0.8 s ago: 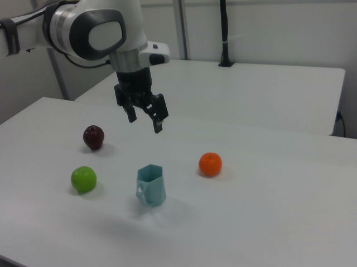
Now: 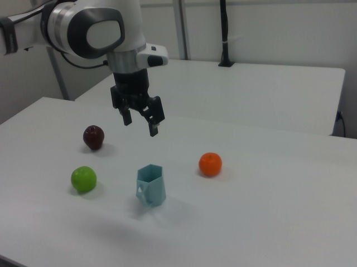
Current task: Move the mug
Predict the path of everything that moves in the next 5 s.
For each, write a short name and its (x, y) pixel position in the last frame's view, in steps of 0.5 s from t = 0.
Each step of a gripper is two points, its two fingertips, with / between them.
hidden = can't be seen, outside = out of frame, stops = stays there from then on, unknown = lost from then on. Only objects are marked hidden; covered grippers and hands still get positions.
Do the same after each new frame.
light blue hexagonal mug: (151, 186) (151, 186) (151, 186) (151, 186) (151, 186) (151, 179) (151, 172) (149, 166) (122, 169) (95, 172) (68, 174)
gripper: (154, 135)/(130, 126) (140, 166)/(110, 159) (141, 200)/(113, 193) (157, 205)/(130, 199) (152, 208)/(136, 205) (148, 207)/(141, 206) (148, 205)/(141, 204) (147, 185)/(140, 184) (119, 176)/(112, 176) (100, 187)/(92, 188) (78, 193)/(69, 193)

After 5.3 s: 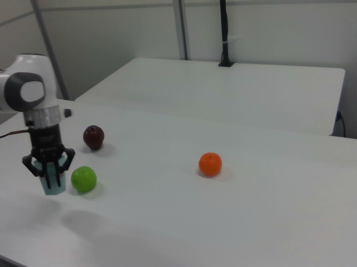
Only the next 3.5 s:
light blue hexagonal mug: (51, 175) (53, 154) (57, 151) (61, 154) stops
gripper: (60, 187)/(52, 188) (58, 159)/(51, 162) (67, 162)/(61, 165) (73, 163)/(63, 168) (79, 155)/(55, 165) (93, 128)/(66, 136) (128, 114)/(100, 113) (138, 119)/(114, 111)

